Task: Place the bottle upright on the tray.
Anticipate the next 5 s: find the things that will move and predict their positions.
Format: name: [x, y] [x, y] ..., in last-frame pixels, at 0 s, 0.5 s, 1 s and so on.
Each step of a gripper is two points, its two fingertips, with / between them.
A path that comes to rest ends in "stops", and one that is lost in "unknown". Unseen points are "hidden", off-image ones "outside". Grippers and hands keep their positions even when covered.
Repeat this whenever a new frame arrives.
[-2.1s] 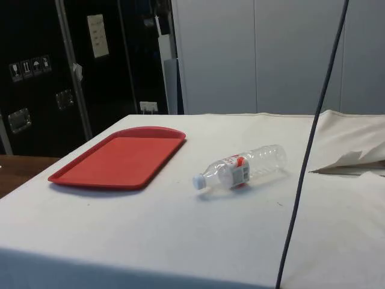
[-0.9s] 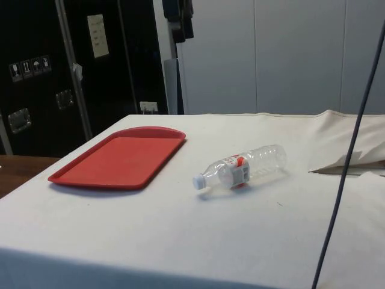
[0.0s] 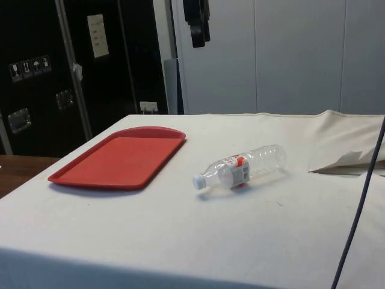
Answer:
black robot gripper: [199, 46]/[205, 41] [206, 52]/[210, 46] [209, 65]/[212, 56] [212, 79]/[212, 68] [213, 93]/[212, 81] [214, 107]/[212, 94] [217, 119]/[214, 104] [223, 128]/[219, 111] [225, 136]/[220, 119] [221, 139]/[217, 122] [221, 141]/[215, 125]

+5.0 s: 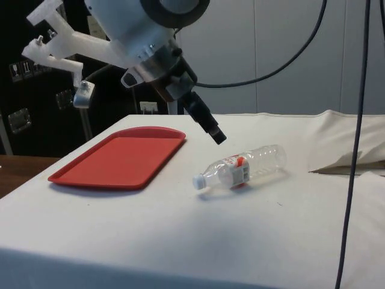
black robot gripper: [221, 141]/[215, 125] [229, 148]/[222, 133] [235, 154]/[227, 141] [237, 160]/[229, 146] [241, 165]/[231, 150] [244, 166]/[233, 152] [247, 165]/[235, 152] [245, 172]/[233, 158] [245, 176]/[231, 162] [243, 174]/[233, 163] [241, 171]/[235, 164]

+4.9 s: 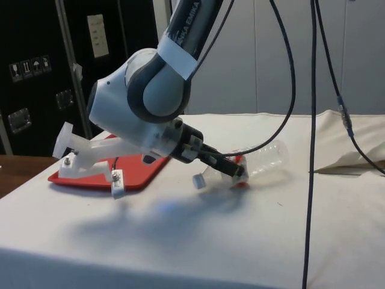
clear plastic water bottle: [243, 166] [239, 159] [231, 152] [224, 146] [217, 141] [211, 135] [204, 132] [196, 131] [190, 130] [190, 127] [192, 125]
black robot gripper: [241, 172]/[235, 164] [237, 165]/[231, 158] [229, 156]/[224, 150] [222, 151]/[217, 144] [215, 145]/[211, 138] [208, 139]/[205, 133] [201, 135]/[198, 129] [193, 133]/[190, 128] [187, 131]/[185, 126] [186, 129]/[185, 123] [187, 126]/[187, 120]

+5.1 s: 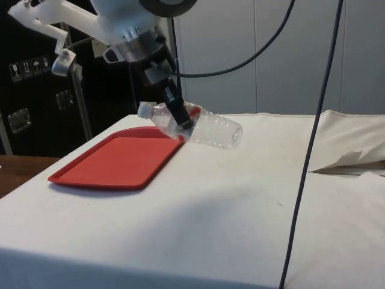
clear plastic water bottle: [192, 124] [182, 125] [174, 126] [172, 125] [171, 123] [165, 122] [159, 120] [153, 117] [146, 112] [135, 108] [123, 106]
black robot gripper: [188, 126]/[188, 120] [178, 127]/[180, 121] [169, 128]/[173, 121] [167, 126]/[171, 119] [166, 124]/[171, 117] [160, 122]/[166, 116] [155, 121]/[161, 114] [148, 116]/[156, 110] [140, 111]/[149, 105] [130, 107]/[140, 102] [119, 105]/[129, 101]

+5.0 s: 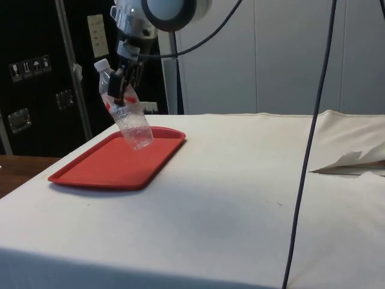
clear plastic water bottle: [123, 106] [117, 107] [110, 110] [106, 112] [104, 113] [104, 115] [104, 117] [103, 118] [103, 120] stops
black robot gripper: [119, 105]/[129, 101] [112, 106]/[122, 102] [105, 109]/[115, 105] [101, 112]/[111, 109] [100, 113]/[109, 110] [100, 115]/[109, 111] [99, 117]/[109, 113] [99, 118]/[108, 115] [99, 119]/[108, 116] [99, 121]/[109, 118] [99, 123]/[109, 119]

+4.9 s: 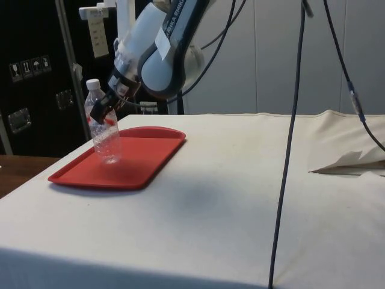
black robot gripper: [99, 123]/[109, 119] [99, 123]/[109, 120] [93, 126]/[114, 118] [93, 127]/[115, 118] [95, 124]/[116, 115] [96, 115]/[118, 107] [97, 107]/[120, 99] [99, 103]/[122, 94] [101, 102]/[125, 93] [103, 99]/[126, 91] [103, 90]/[128, 84]

